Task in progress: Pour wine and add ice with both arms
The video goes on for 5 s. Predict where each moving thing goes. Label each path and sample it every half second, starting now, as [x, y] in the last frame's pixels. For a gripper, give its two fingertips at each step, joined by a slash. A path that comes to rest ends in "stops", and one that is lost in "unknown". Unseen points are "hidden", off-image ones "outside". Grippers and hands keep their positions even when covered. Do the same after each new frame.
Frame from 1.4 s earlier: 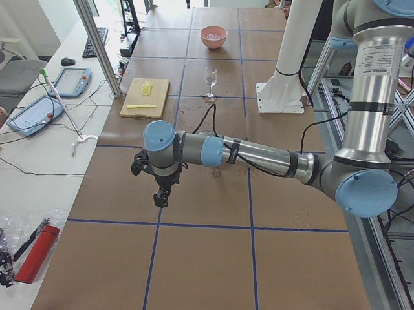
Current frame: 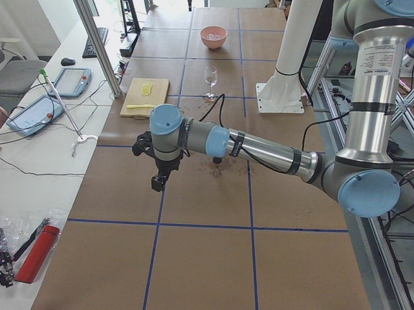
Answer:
robot's left gripper: [162, 189]/[176, 171] [162, 176]/[176, 158] [181, 180]/[191, 164] [212, 179]/[222, 163] [224, 176]/[235, 161] [226, 173]/[233, 158] [225, 174]/[230, 158] [218, 179]/[222, 163] [216, 178]/[220, 162] stops

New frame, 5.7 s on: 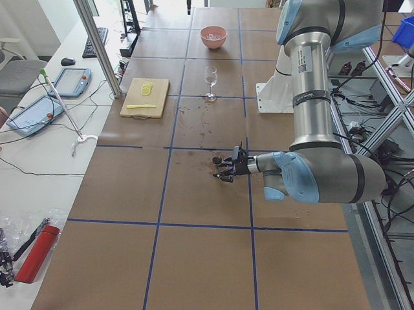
small metal jigger: [217, 167] [216, 166] [216, 165] [216, 157] [216, 137] [217, 118] [215, 103] [212, 87] [212, 78] [213, 75] [214, 74]
robot's left gripper: [214, 175]/[216, 166] [213, 174]/[215, 165] [212, 171]/[214, 164] [213, 160]/[214, 157] [214, 133]/[215, 130] [214, 119]/[215, 117] [207, 104]/[209, 102] [209, 87]/[211, 85] [209, 81]/[211, 79] [210, 77]/[212, 76] [212, 78]/[214, 77]
robot's right gripper: [189, 16]/[189, 12] [190, 16]/[190, 12] [190, 16]/[190, 12] [190, 15]/[189, 12] [192, 16]/[192, 13] [197, 28]/[196, 26] [199, 33]/[198, 31] stops

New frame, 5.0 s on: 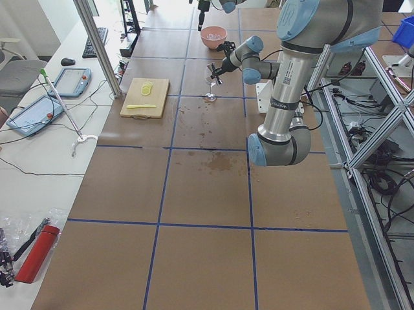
small metal jigger: [214, 74] [215, 72] [215, 72] [215, 71] [215, 71] [212, 72] [210, 73] [208, 82] [206, 102] [201, 128] [201, 143]
robot's left gripper: [212, 78]/[214, 77] [212, 78]/[214, 77] [212, 76]/[215, 76] [212, 77]/[215, 77] [212, 78]/[215, 78] [211, 77]/[214, 77] [207, 74]/[210, 74] [205, 85]/[207, 84] [203, 108]/[204, 106] [196, 136]/[197, 133] [198, 151]/[199, 148]

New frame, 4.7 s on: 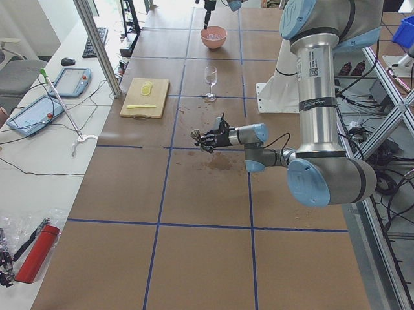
small metal jigger: [199, 139] [203, 145] [207, 151] [208, 153] [208, 152] [209, 153] [209, 154] stops
robot's left gripper: [195, 144]/[196, 141] [201, 153]/[202, 150] [205, 156]/[205, 153] [205, 157]/[206, 154] [205, 156]/[206, 153] [205, 156]/[206, 153] [206, 157]/[207, 152] [206, 158]/[208, 151] [208, 160]/[212, 147] [212, 162]/[217, 149] [218, 165]/[225, 153]

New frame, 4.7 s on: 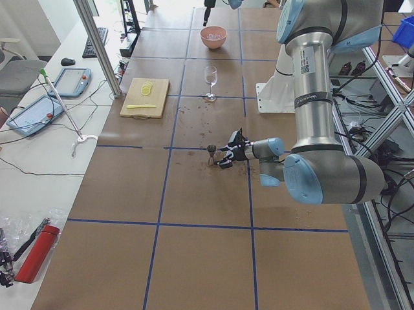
clear ice cube: [211, 37] [211, 37] [211, 37] [211, 37] [211, 37] [211, 37] [211, 37] [210, 36] [207, 27] [204, 28] [200, 41]
robot's left gripper: [214, 163]/[220, 150] [221, 167]/[228, 155] [223, 173]/[232, 163] [215, 180]/[224, 170] [207, 189]/[218, 178] [206, 188]/[217, 174] stops
robot's right gripper: [205, 28]/[206, 24] [205, 27]/[206, 24] [205, 27]/[206, 24] [205, 27]/[206, 24] [207, 28]/[208, 24] [209, 33]/[211, 28] [210, 38]/[212, 33] [211, 39]/[212, 36] [211, 34]/[212, 33] [199, 24]/[201, 24] [195, 40]/[197, 40]

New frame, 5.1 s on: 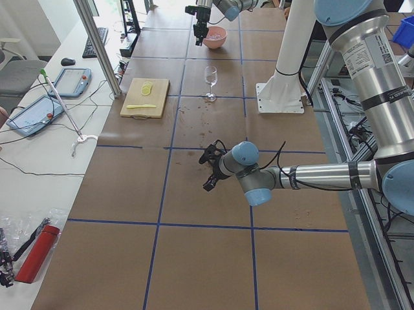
clear ice cube: [199, 45] [203, 53] [208, 60] [210, 68] [211, 75] [211, 81] stops
robot's left gripper: [205, 186]/[216, 171] [205, 185]/[214, 169] [205, 185]/[214, 169] [205, 185]/[214, 169] [206, 186]/[215, 170] [192, 197]/[204, 182] [173, 199]/[185, 183] [178, 201]/[189, 182] [179, 200]/[190, 181] [181, 207]/[193, 188] [183, 209]/[194, 190]
robot's right gripper: [197, 46]/[199, 47] [207, 65]/[209, 65] [209, 67]/[211, 67] [208, 66]/[212, 66] [201, 53]/[208, 53] [188, 25]/[194, 24] [187, 12]/[189, 8] [189, 7]/[189, 1] stops

